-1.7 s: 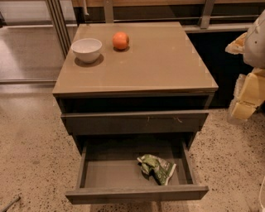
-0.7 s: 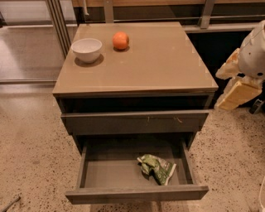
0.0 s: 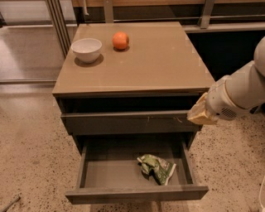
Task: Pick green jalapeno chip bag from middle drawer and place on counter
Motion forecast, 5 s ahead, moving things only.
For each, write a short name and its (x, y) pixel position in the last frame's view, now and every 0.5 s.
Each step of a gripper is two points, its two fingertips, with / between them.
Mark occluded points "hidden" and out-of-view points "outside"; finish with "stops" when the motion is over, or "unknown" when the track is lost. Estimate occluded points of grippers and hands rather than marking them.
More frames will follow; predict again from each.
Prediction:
robot gripper: (188, 114)/(188, 118) (178, 122)/(177, 125) (175, 133)/(174, 136) (175, 145)/(175, 149) (176, 157)/(176, 161) (172, 160)/(172, 163) (168, 162)/(167, 165) (163, 164)/(162, 167) (157, 165)/(156, 169) (157, 156)/(152, 180) (155, 155)/(150, 179)

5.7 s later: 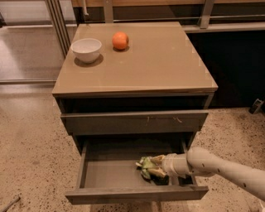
green jalapeno chip bag: (154, 170) (153, 172) (154, 171) (150, 171) (145, 167) (143, 155) (143, 149) (146, 140) (157, 110) (164, 77) (168, 63)
robot gripper: (151, 159)/(149, 170) (150, 163)/(148, 169) (150, 164)/(148, 169) (147, 162)/(145, 168) (142, 157)/(141, 163) (138, 144)/(137, 151) (138, 137)/(136, 145) (142, 126)/(140, 134) (155, 93)/(152, 101) (162, 57)/(158, 66) (165, 41)/(161, 51)

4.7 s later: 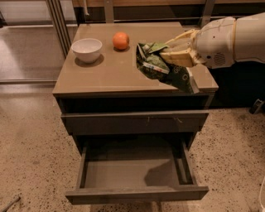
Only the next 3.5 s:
green jalapeno chip bag: (166, 66) (169, 61) (172, 56) (171, 59) (170, 61) (168, 64) (166, 65) (166, 65)
robot gripper: (164, 44)/(160, 55) (166, 40)/(162, 49) (167, 35)/(164, 44) (166, 40)/(163, 48) (165, 45)/(162, 52) (164, 48)/(161, 55) (161, 49)/(159, 56) (161, 49)/(159, 56)

